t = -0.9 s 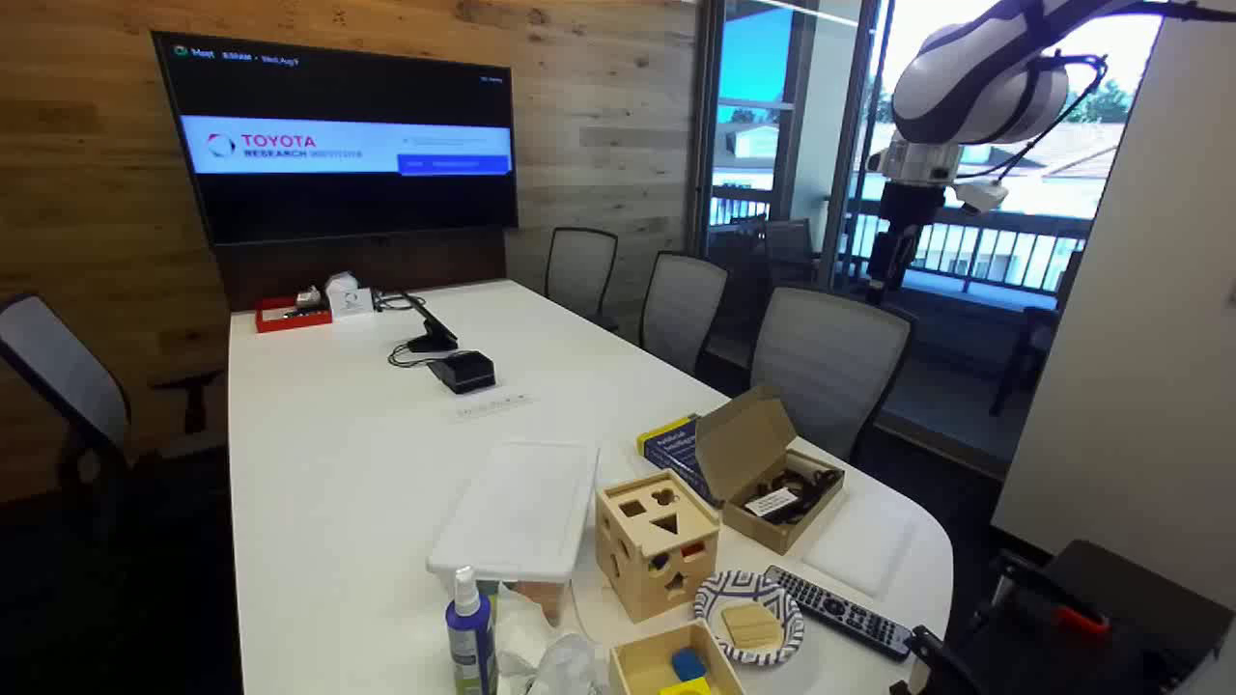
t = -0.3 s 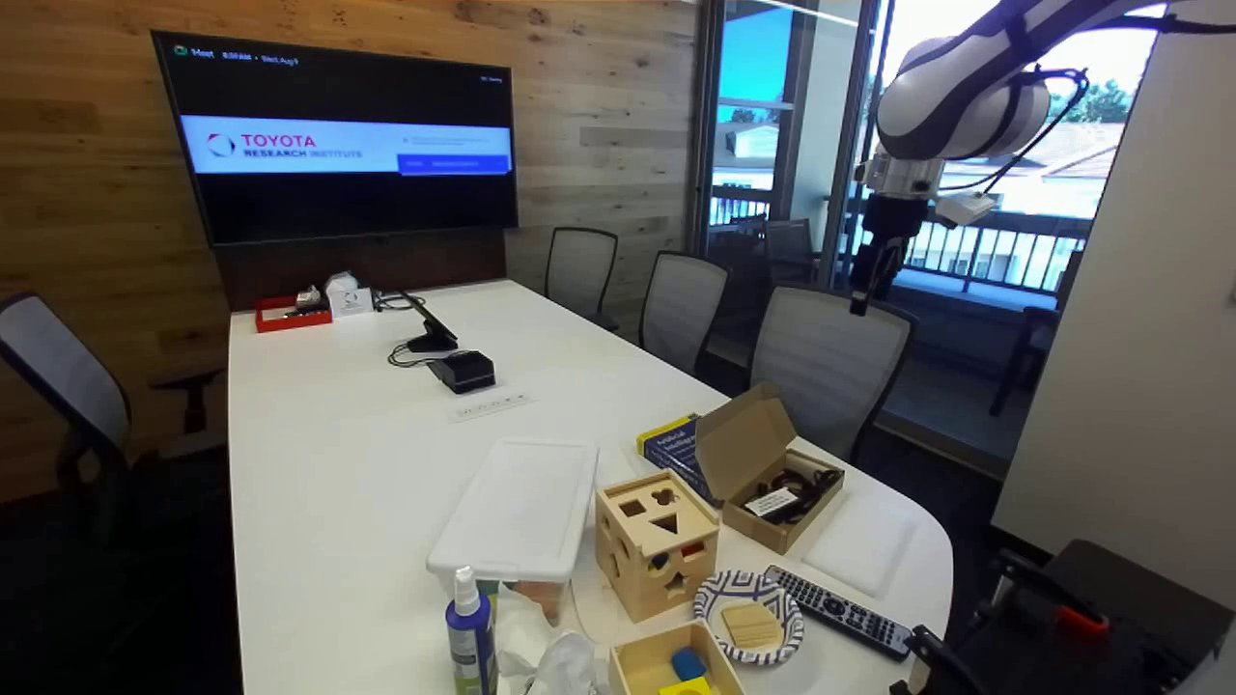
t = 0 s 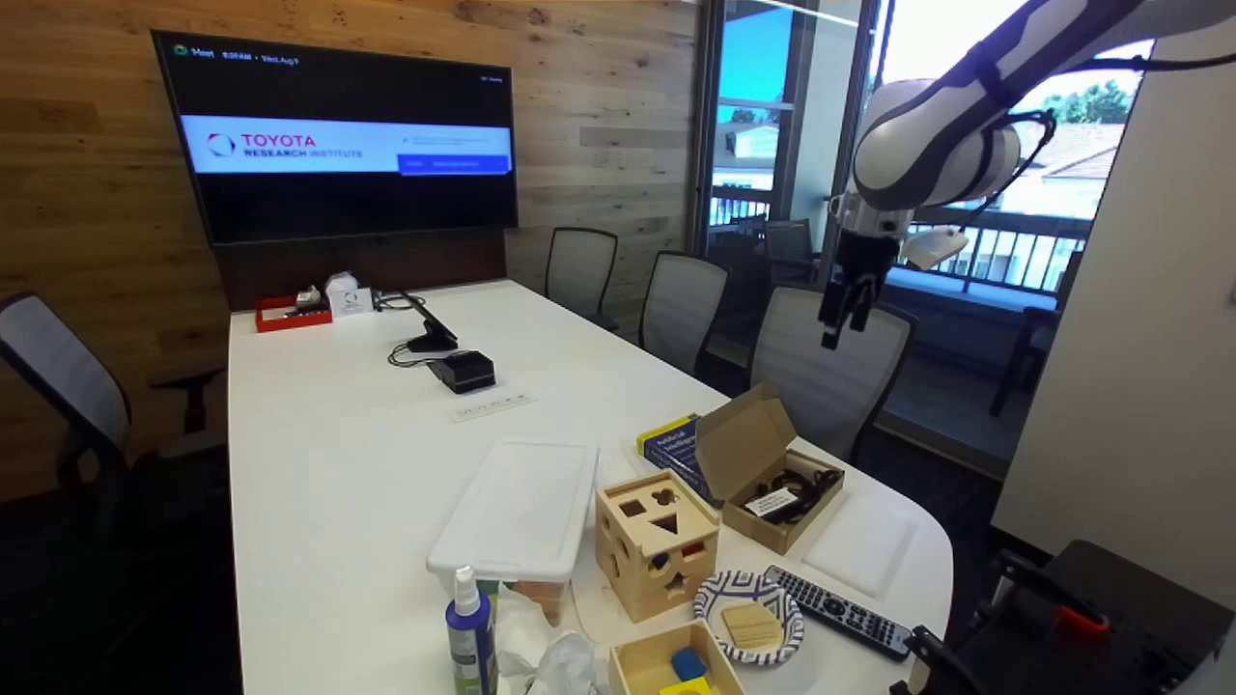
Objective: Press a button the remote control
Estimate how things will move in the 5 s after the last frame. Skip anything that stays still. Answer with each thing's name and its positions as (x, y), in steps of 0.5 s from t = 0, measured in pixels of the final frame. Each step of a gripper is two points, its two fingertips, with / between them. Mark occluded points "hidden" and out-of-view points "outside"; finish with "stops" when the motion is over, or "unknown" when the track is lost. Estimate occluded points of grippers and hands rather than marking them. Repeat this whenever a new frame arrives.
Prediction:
gripper: (855, 328)/(830, 344) (841, 404)/(812, 422) (832, 478)/(820, 483) (828, 531)/(827, 531) (837, 563)/(837, 564) (835, 583)/(835, 583) (837, 600)/(836, 600) (840, 606)/(840, 606) (830, 604)/(830, 604) (825, 604)/(825, 604) (821, 600)/(820, 601)

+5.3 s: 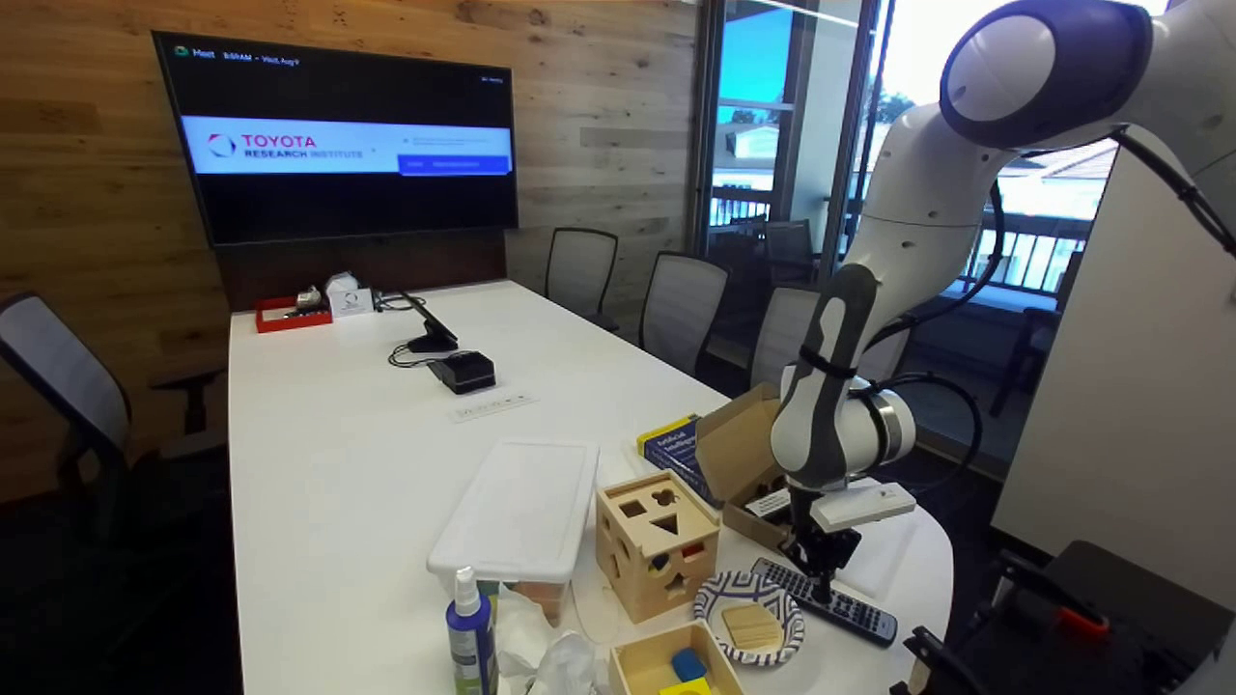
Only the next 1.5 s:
gripper: (822, 593)/(822, 593) (820, 543)/(819, 544) (835, 465)/(813, 476) (842, 402)/(806, 422)

